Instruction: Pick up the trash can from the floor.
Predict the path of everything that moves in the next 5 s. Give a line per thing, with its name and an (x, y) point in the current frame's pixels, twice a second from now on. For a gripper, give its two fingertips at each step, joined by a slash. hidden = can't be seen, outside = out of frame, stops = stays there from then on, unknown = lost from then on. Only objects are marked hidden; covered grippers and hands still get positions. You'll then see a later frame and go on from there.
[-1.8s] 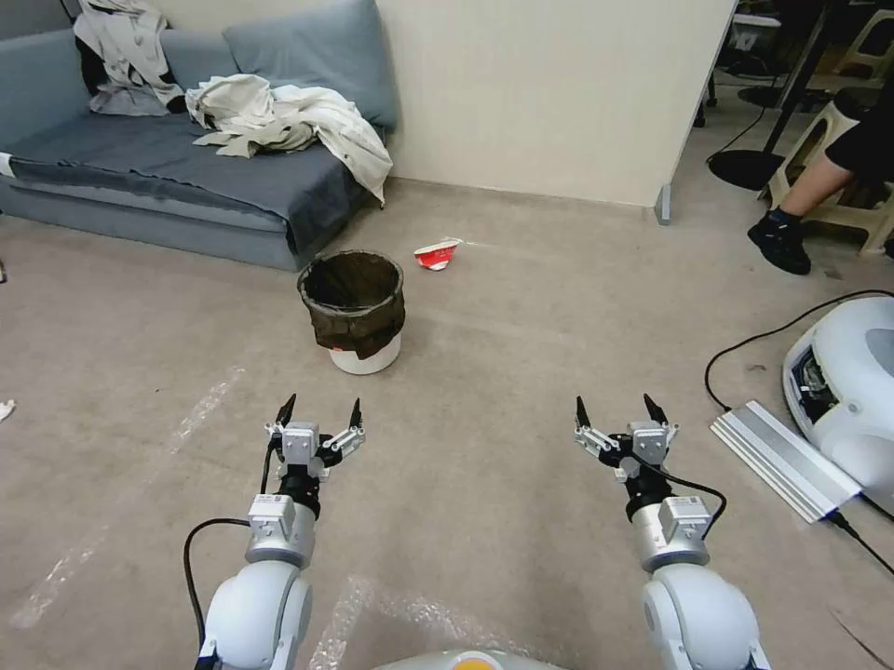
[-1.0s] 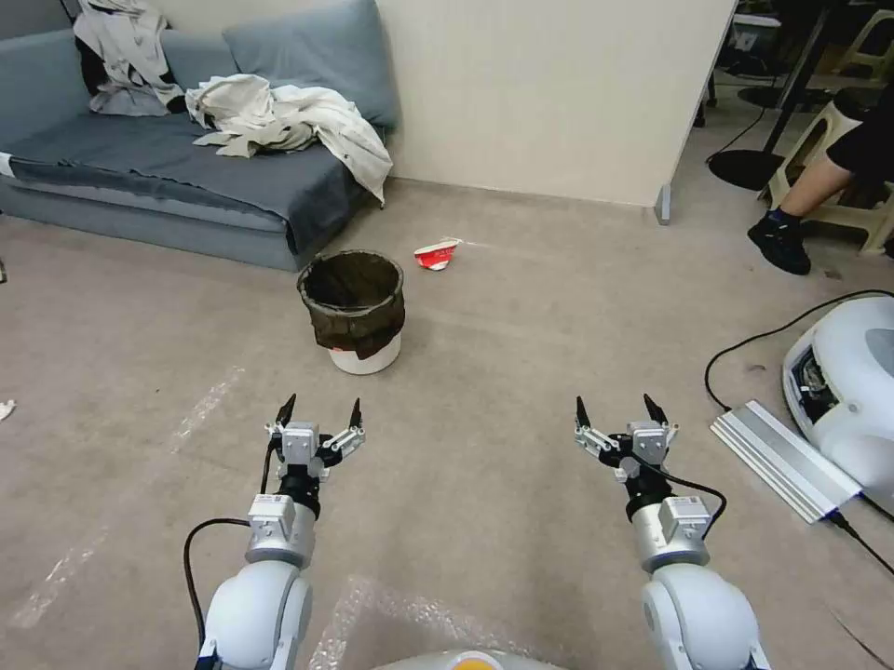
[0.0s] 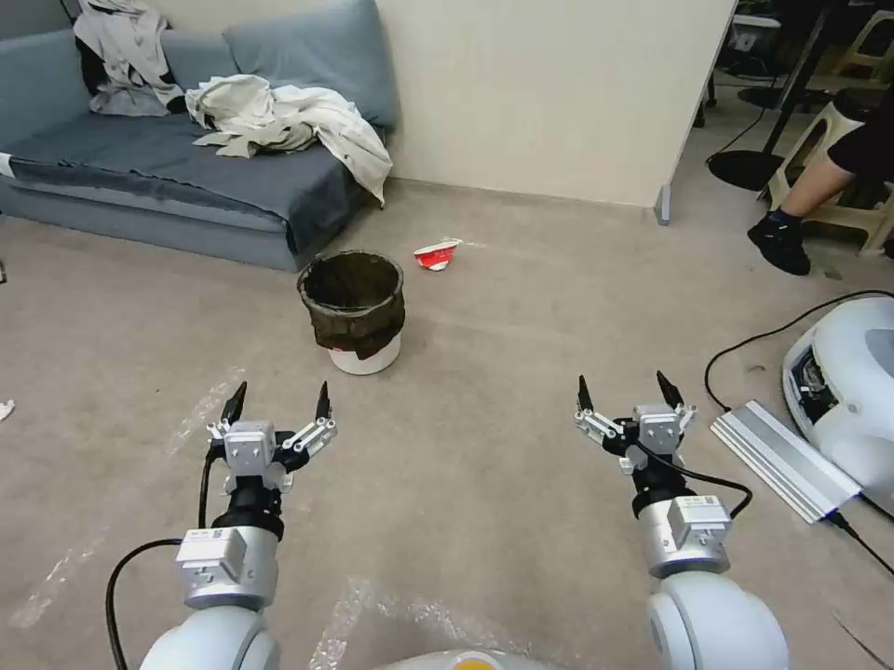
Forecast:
trash can with black liner: (353, 311) (353, 311) (381, 309) (408, 306) (427, 305) (430, 310) (429, 325) (427, 343) (426, 368) (425, 395) (425, 425)

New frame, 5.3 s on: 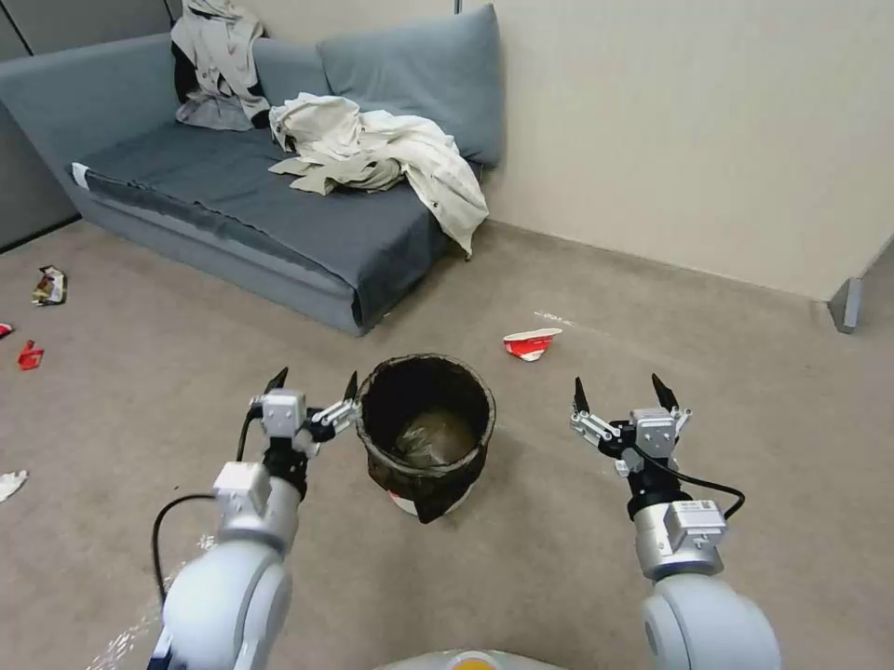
trash can with black liner: (426, 435) (426, 435) (426, 435) (426, 435) (426, 435) (422, 437) (420, 443) (419, 452) (425, 448) (425, 447) (429, 420)
robot's left gripper: (286, 372)/(355, 375) (328, 376)/(387, 377) (336, 396)/(392, 397) (336, 399)/(392, 400) (334, 413)/(387, 412) (336, 424)/(389, 423) (335, 433)/(388, 431) (336, 431)/(385, 429) (355, 428)/(376, 427) (363, 424)/(365, 423) (363, 388)/(364, 388)
robot's right gripper: (654, 372)/(578, 375) (651, 367)/(577, 370) (643, 366)/(570, 370) (643, 366)/(570, 370) (639, 366)/(567, 370) (635, 366)/(564, 370) (633, 366)/(563, 370) (631, 369)/(562, 372) (629, 370)/(560, 374) (630, 369)/(561, 372) (635, 366)/(565, 368)

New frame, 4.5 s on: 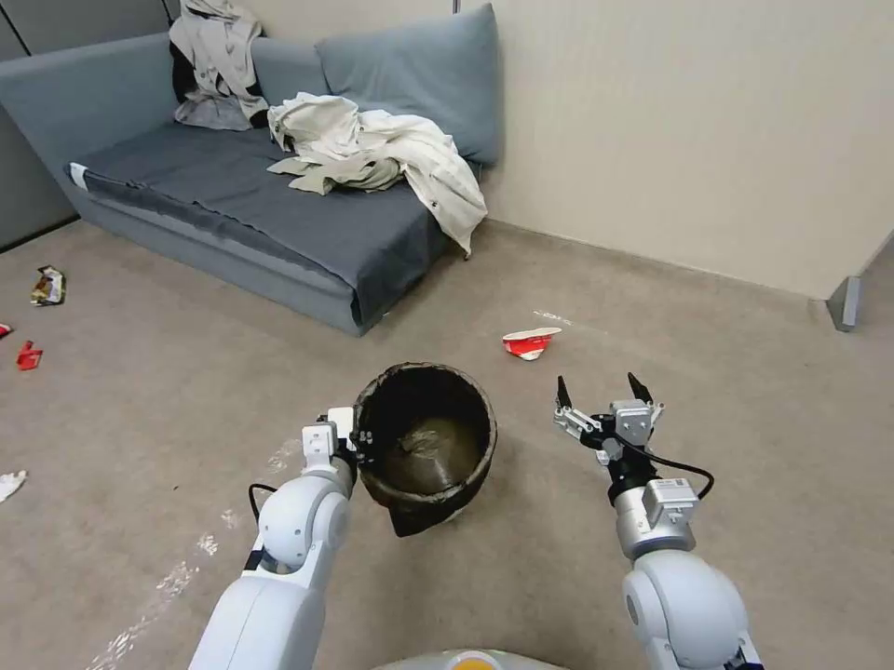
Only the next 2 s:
trash can with black liner: (425, 447) (429, 420) (433, 394) stops
robot's left gripper: (363, 424)/(365, 423) (363, 388)/(364, 388) (362, 364)/(363, 364) (359, 358)/(361, 358) (357, 357)/(359, 357)

